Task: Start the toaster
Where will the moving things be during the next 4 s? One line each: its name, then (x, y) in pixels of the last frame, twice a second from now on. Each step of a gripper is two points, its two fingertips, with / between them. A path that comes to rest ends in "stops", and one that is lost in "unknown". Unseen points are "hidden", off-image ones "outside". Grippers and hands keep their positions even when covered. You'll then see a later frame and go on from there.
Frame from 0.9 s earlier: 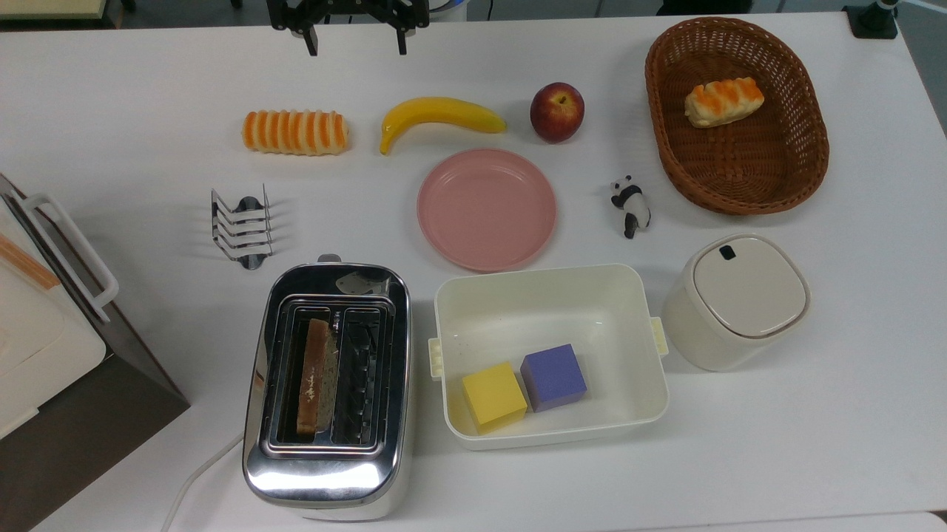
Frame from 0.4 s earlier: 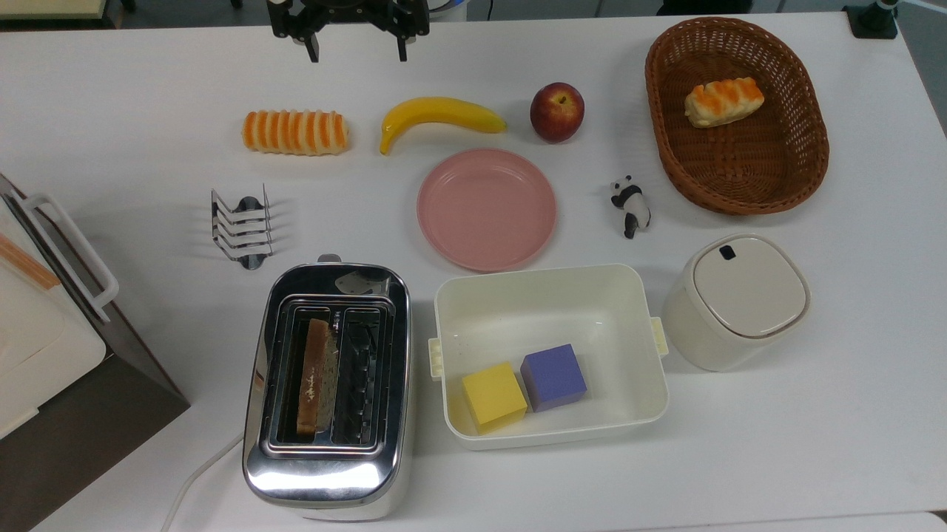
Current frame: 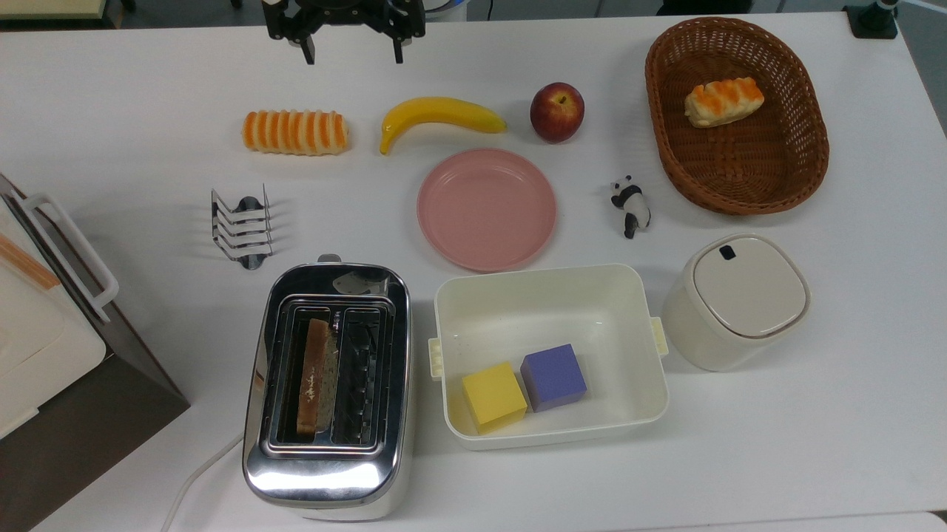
gripper: (316, 58)/(396, 57) (314, 69)/(390, 67) (314, 115)/(385, 113) (338, 185)/(362, 185) (342, 226)/(342, 226) (335, 264)/(335, 264) (335, 278)/(335, 278) (333, 280)/(333, 280) (327, 218)/(328, 218)

